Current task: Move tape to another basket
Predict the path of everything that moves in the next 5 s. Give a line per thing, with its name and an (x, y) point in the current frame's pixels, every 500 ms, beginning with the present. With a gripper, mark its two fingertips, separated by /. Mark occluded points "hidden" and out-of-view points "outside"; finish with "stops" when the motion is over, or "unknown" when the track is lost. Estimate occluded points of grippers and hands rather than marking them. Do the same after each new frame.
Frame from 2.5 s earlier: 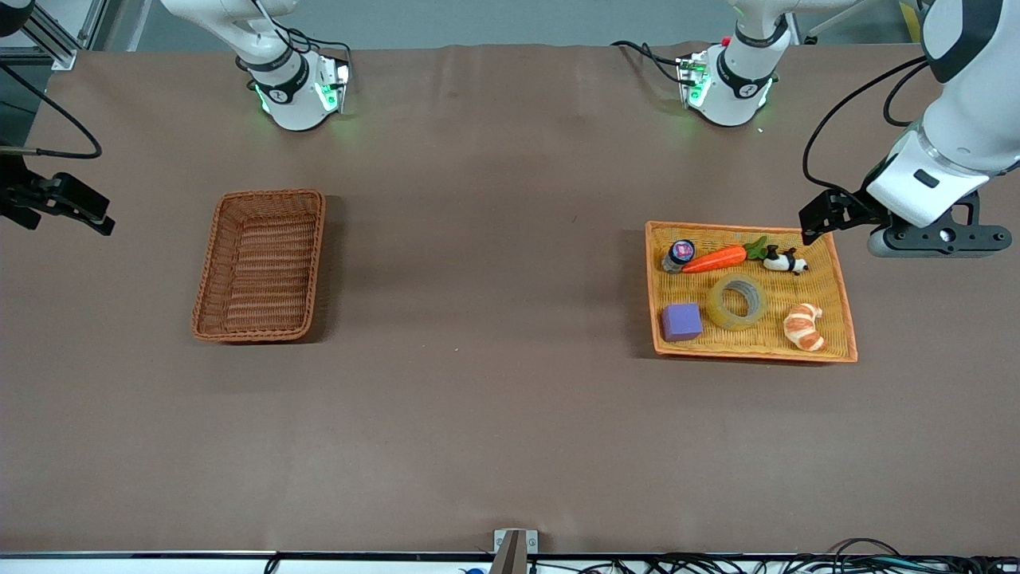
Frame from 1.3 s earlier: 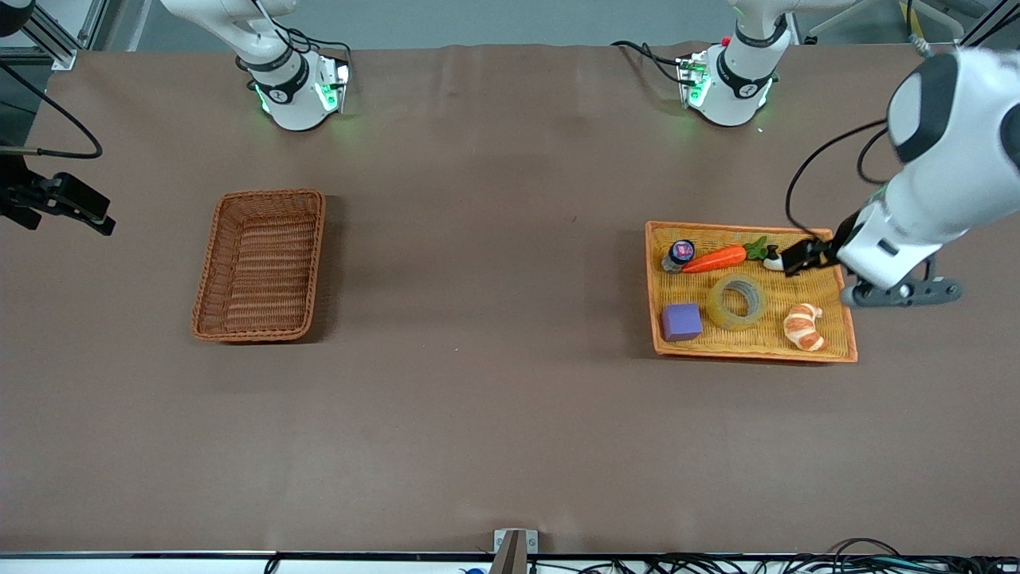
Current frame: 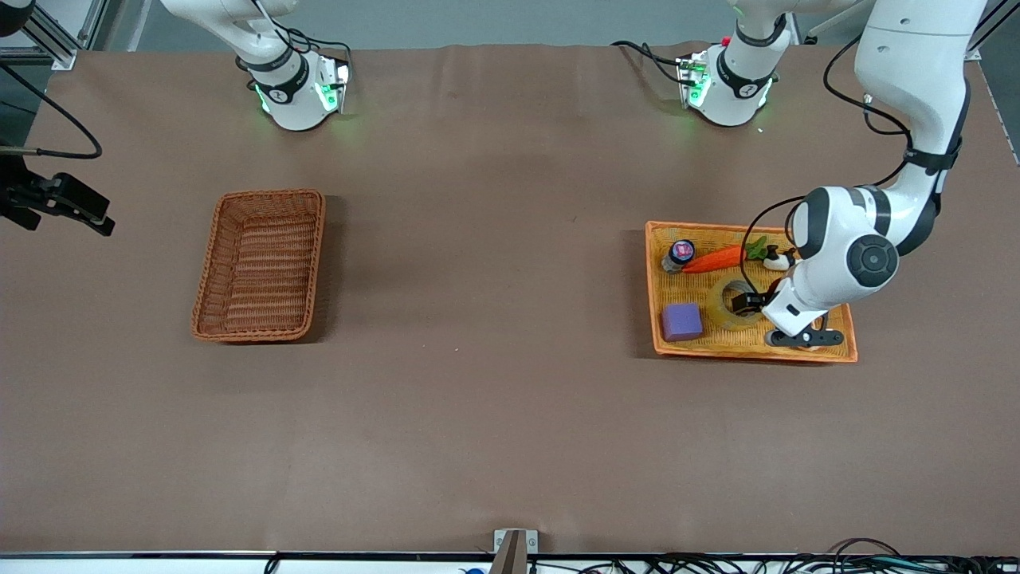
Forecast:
yellow tape roll: (736, 301) (736, 301) (740, 303) (751, 310) (704, 306) (590, 298) (528, 300) (513, 298) (500, 296) (489, 295) (489, 295)
robot's left gripper: (738, 310)/(778, 310) (735, 312)/(766, 311) (750, 312)/(760, 311) (771, 313)/(781, 313) (726, 311)/(737, 312) (602, 300)/(613, 300) (542, 304)/(551, 303) (504, 294)/(513, 294) (488, 303)/(522, 301) (529, 318)/(576, 313) (635, 309)/(687, 306)
robot's right gripper: (40, 224)/(108, 229) (40, 224)/(108, 229) (40, 224)/(108, 229) (40, 224)/(108, 229) (40, 224)/(109, 229) (40, 224)/(109, 229) (38, 224)/(107, 230) (32, 227)/(102, 232) (31, 228)/(101, 234) (227, 290)/(285, 288) (361, 318)/(409, 319)

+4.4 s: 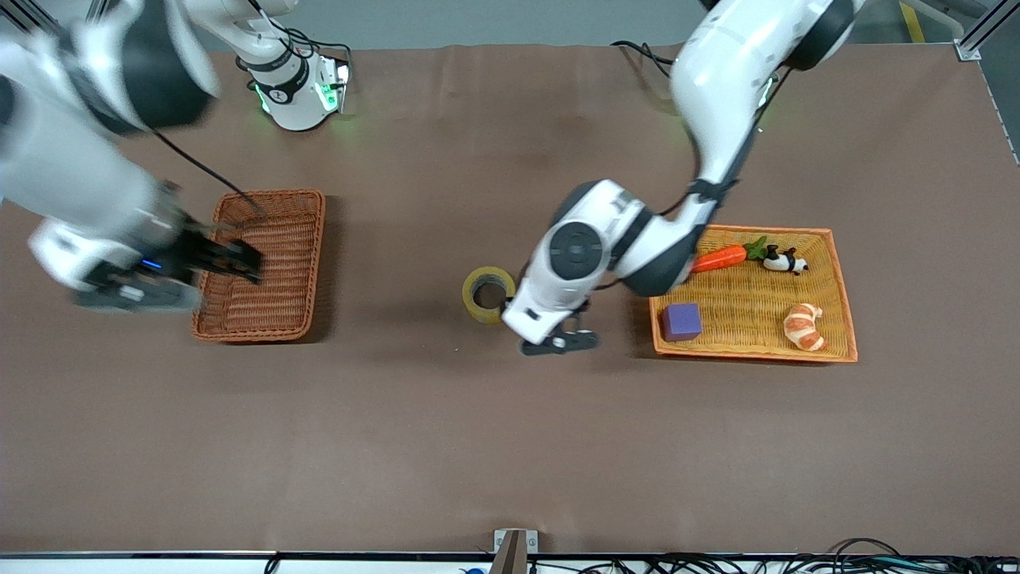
yellow tape roll: (489, 295) (489, 295) (489, 295) (489, 295) (489, 295) (487, 295) (458, 297) (347, 296) (244, 272) (259, 258) (262, 255)
robot's left gripper: (516, 316)/(562, 311) (621, 308)/(672, 305) (701, 301)/(756, 300) (783, 272)/(845, 274) (825, 248)/(887, 245) (815, 240)/(876, 237) (813, 244)/(873, 241) (821, 245)/(882, 242) (839, 219)/(904, 215) (832, 226)/(896, 223) (832, 229)/(896, 227)
robot's right gripper: (197, 280)/(258, 279) (351, 318)/(400, 319) (421, 302)/(465, 304) (442, 289)/(484, 290) (448, 291)/(487, 294) (464, 294)/(473, 295) (431, 295)/(440, 297) (315, 294)/(327, 295) (202, 275)/(214, 274) (233, 263)/(243, 261) (234, 252)/(243, 250)

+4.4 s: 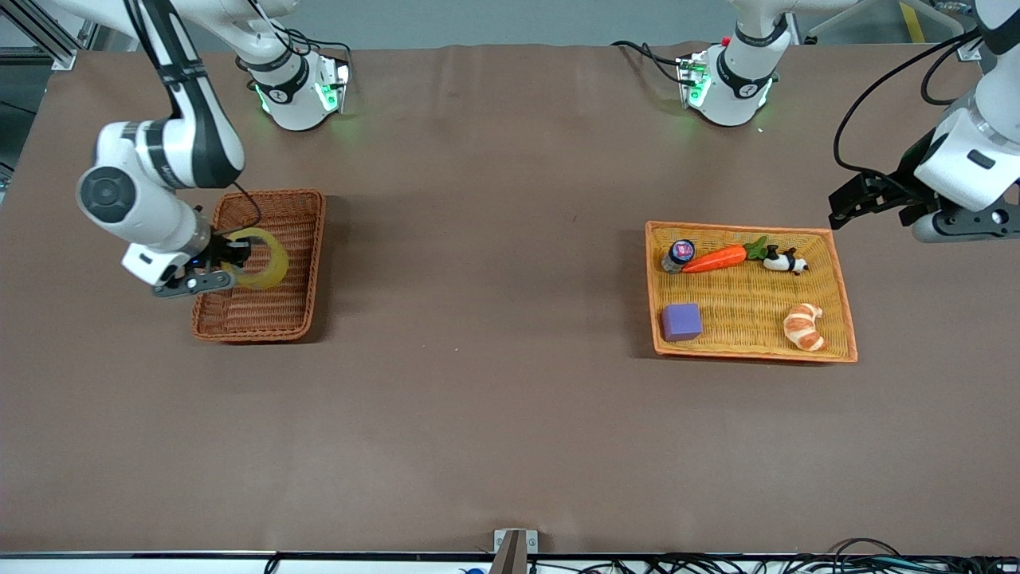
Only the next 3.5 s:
robot's left gripper: (833, 225)/(897, 222) (831, 229)/(895, 227) (838, 233)/(902, 230) (842, 233)/(907, 234) (842, 233)/(908, 235) (842, 234)/(908, 236) (841, 237)/(906, 240) (848, 244)/(914, 247)
robot's right gripper: (227, 265)/(238, 263) (233, 252)/(242, 250) (238, 252)/(252, 249) (196, 293)/(242, 282) (130, 310)/(187, 299) (63, 256)/(129, 252) (21, 207)/(93, 208) (26, 205)/(98, 206)

